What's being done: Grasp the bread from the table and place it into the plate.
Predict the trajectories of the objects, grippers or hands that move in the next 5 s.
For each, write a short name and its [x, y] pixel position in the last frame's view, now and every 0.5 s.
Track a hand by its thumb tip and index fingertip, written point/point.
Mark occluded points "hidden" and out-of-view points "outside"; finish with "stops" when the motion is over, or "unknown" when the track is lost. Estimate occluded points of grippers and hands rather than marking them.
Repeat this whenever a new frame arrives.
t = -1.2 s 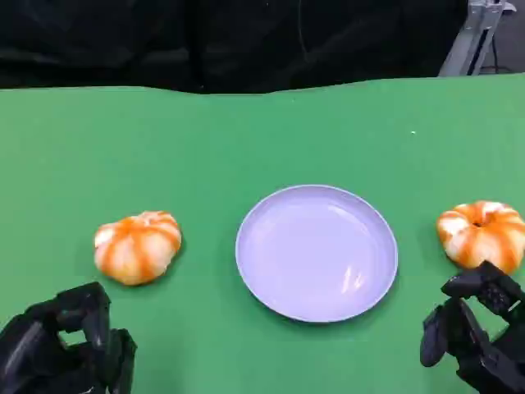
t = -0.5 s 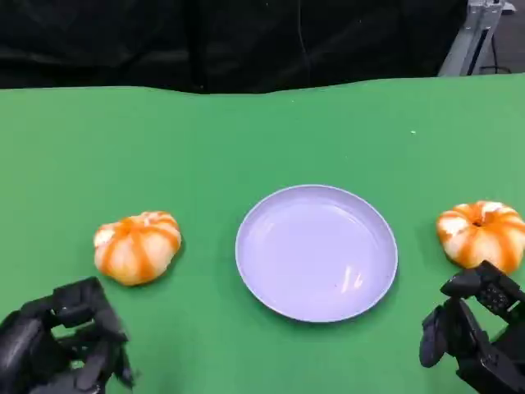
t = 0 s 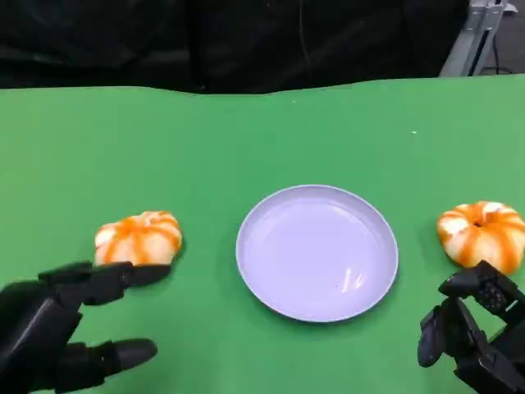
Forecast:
orange-striped bread roll: [138, 248] [138, 248] [138, 248] [138, 248] [138, 248] [138, 248] [138, 248] [138, 248] [143, 249] [151, 250] [178, 216]
left robot hand: [155, 349]/[170, 270] [153, 300]/[173, 228] [145, 297]/[164, 224] [138, 293]/[154, 221] [138, 288]/[152, 217] [142, 278]/[154, 212] [141, 278]/[156, 216] [140, 282]/[156, 221] [149, 281]/[164, 225] [162, 277]/[176, 231] [185, 239]/[198, 192]

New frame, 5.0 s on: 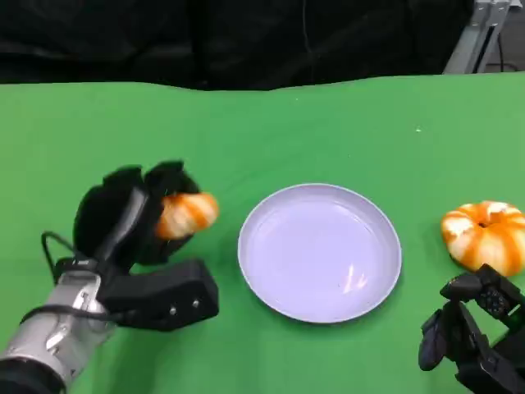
orange-striped bread roll: [178, 216] [235, 217] [291, 218] [302, 236] [307, 247] [307, 253] [307, 259] stops
left robot hand: [185, 239]/[198, 192] [236, 242]/[258, 196] [288, 245]/[317, 199] [295, 274]/[334, 213] [292, 286]/[332, 222] [284, 287]/[317, 228] [275, 287]/[302, 234] [211, 333]/[215, 298] [141, 392]/[119, 346] [121, 392]/[96, 342] [125, 392]/[100, 338]
right robot hand: [426, 368]/[441, 293] [425, 368]/[441, 293] [425, 369]/[441, 294] [417, 367]/[432, 293] [414, 367]/[428, 292] [414, 367]/[429, 292] [415, 367]/[429, 292] [414, 365]/[429, 291] [419, 363]/[433, 290] [424, 360]/[439, 287] [424, 361]/[438, 287]

